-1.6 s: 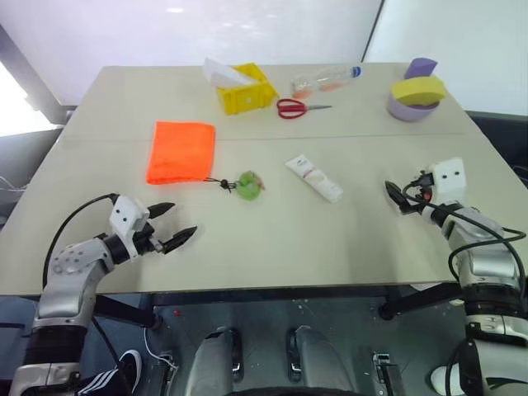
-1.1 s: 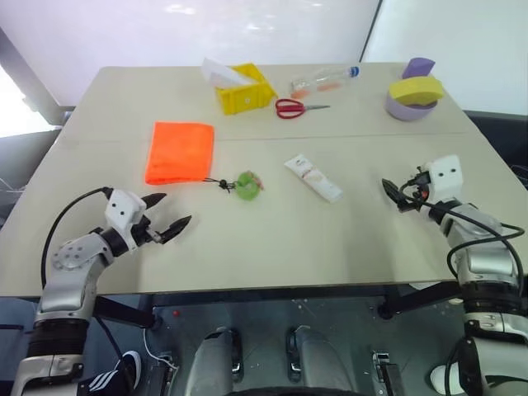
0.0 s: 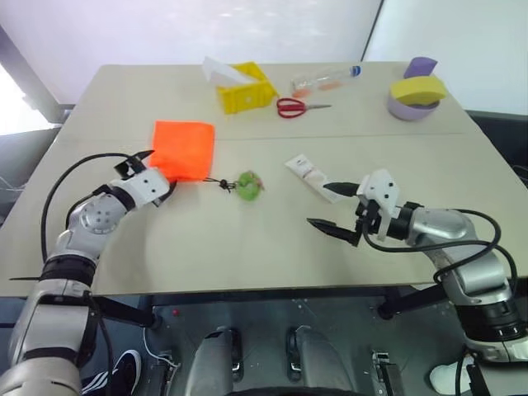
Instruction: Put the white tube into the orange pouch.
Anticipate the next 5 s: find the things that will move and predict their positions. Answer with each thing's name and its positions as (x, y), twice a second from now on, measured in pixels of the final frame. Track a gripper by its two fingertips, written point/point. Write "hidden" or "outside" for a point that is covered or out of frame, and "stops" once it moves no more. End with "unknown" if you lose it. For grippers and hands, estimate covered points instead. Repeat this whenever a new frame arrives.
orange drawstring pouch: (182, 153) (183, 151) (185, 150) (188, 150) (191, 160) (207, 185) (205, 191) (206, 190) (207, 190) (201, 190) (201, 189)
white tube: (315, 178) (315, 178) (315, 178) (315, 178) (315, 178) (315, 178) (315, 178) (315, 178) (315, 178) (315, 178) (303, 188)
left gripper: (154, 150)/(177, 181) (164, 157)/(181, 177) (174, 163)/(185, 174) (185, 170)/(188, 173) (195, 176)/(198, 179) (228, 180)/(230, 183) (205, 198)/(208, 200) (217, 207)/(219, 210) (221, 204)/(224, 206) (205, 210)/(208, 213) (204, 208)/(207, 210)
right gripper: (323, 186)/(307, 219) (324, 185)/(308, 217) (326, 183)/(309, 216) (328, 181)/(309, 213) (328, 179)/(309, 211) (328, 178)/(309, 211) (331, 172)/(309, 200) (353, 171)/(323, 188) (332, 162)/(310, 181) (334, 178)/(317, 194) (322, 191)/(310, 204)

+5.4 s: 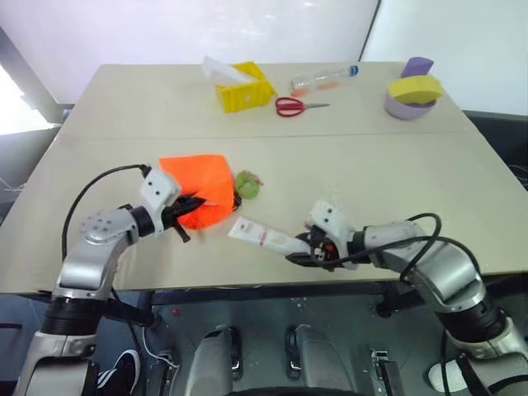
orange drawstring pouch: (200, 188) (200, 188) (197, 184) (194, 187) (192, 192) (192, 193) (188, 195) (186, 196) (186, 194) (193, 197) (195, 198)
white tube: (269, 238) (230, 218) (218, 206) (215, 197) (212, 199) (209, 202) (204, 204) (198, 206) stops
left gripper: (204, 198)/(206, 200) (205, 199)/(208, 201) (206, 203)/(209, 206) (212, 210)/(214, 212) (218, 213)/(220, 216) (218, 214)/(221, 217) (216, 209)/(218, 212) (214, 206)/(217, 209) (214, 206)/(217, 209) (219, 210)/(221, 213) (217, 217)/(219, 219)
right gripper: (295, 237)/(285, 257) (252, 220)/(241, 235) (232, 204)/(223, 218) (230, 195)/(222, 208) (227, 199)/(220, 213) (223, 203)/(215, 217) (216, 205)/(208, 219) (208, 207)/(199, 223) (200, 204)/(186, 233) (229, 212)/(214, 246) (268, 191)/(251, 219)

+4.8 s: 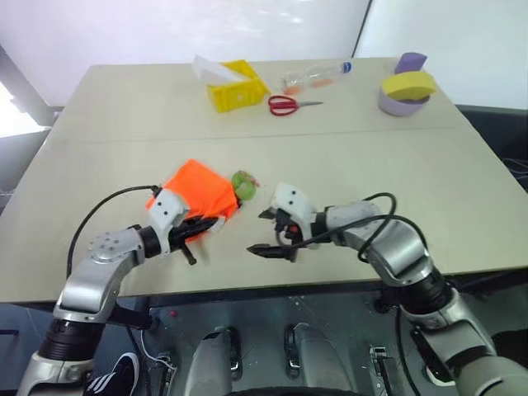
orange drawstring pouch: (195, 198) (195, 198) (195, 198) (197, 197) (201, 196) (205, 195) (211, 197) (214, 199) (209, 198) stops
green plush charm: (243, 185) (243, 185) (243, 185) (260, 190) (287, 199) (307, 205) (316, 205) (320, 204) (318, 204) (321, 201) (344, 194)
left gripper: (216, 217)/(219, 219) (218, 217)/(220, 219) (218, 217)/(221, 219) (220, 218)/(222, 221) (221, 220)/(224, 222) (225, 217)/(229, 223) (234, 193)/(245, 215) (260, 182)/(274, 214) (279, 192)/(286, 223) (290, 202)/(291, 224) (282, 208)/(283, 216)
right gripper: (258, 216)/(246, 248) (282, 153)/(259, 174) (263, 165)/(248, 180) (271, 177)/(261, 188) (296, 189)/(289, 198) (315, 198)/(310, 205) (324, 198)/(319, 205) (328, 197)/(324, 204) (326, 196)/(321, 204) (328, 194)/(324, 202) (347, 186)/(343, 194)

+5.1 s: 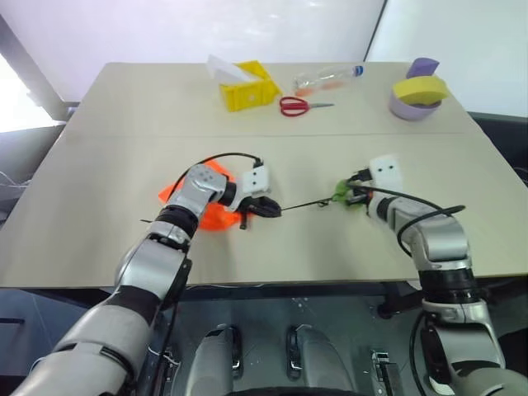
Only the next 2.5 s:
orange drawstring pouch: (206, 197) (213, 198) (212, 201) (216, 202) stops
green plush charm: (348, 192) (356, 187) (347, 186) (338, 189) stops
left gripper: (280, 210)/(281, 215) (252, 226)/(252, 232) (247, 225)/(247, 237) (244, 193)/(249, 225) (195, 165)/(216, 188) (149, 182)/(178, 195)
right gripper: (351, 185)/(346, 193) (357, 180)/(352, 188) (352, 177)/(345, 186) (352, 177)/(335, 191) (330, 195)/(312, 225) (326, 219)/(313, 253)

